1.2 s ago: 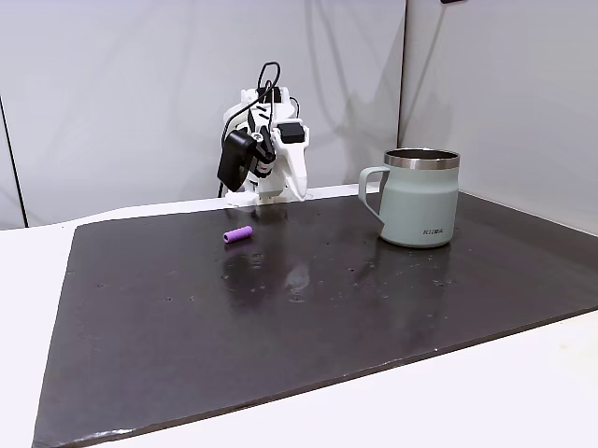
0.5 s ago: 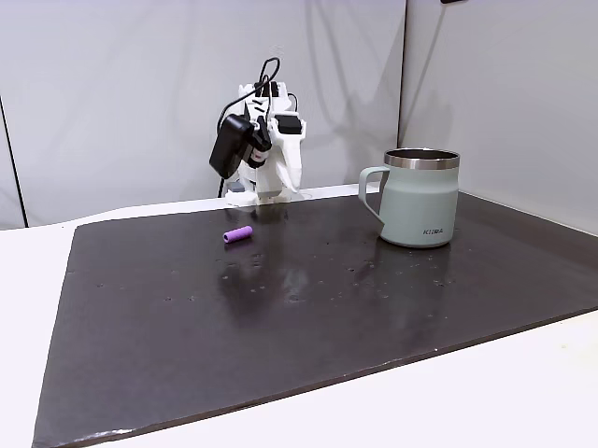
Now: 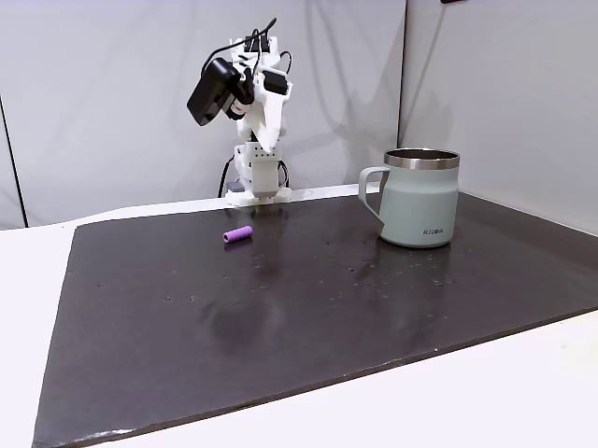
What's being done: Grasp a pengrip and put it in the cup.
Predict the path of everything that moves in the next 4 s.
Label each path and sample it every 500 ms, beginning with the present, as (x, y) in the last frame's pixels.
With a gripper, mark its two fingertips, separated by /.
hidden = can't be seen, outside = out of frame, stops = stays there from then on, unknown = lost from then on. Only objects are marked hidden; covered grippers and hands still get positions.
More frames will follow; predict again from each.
purple pen grip: (237, 234) (237, 234) (237, 234) (237, 234) (237, 234) (235, 225) (269, 166) (327, 120) (390, 114)
white robot gripper: (270, 153)/(266, 150) (256, 163)/(245, 161) (240, 184)/(223, 179) (241, 219)/(224, 211) (242, 240)/(225, 231) (233, 231)/(225, 223) (264, 168)/(258, 163) (321, 122)/(315, 118) (387, 116)/(381, 114)

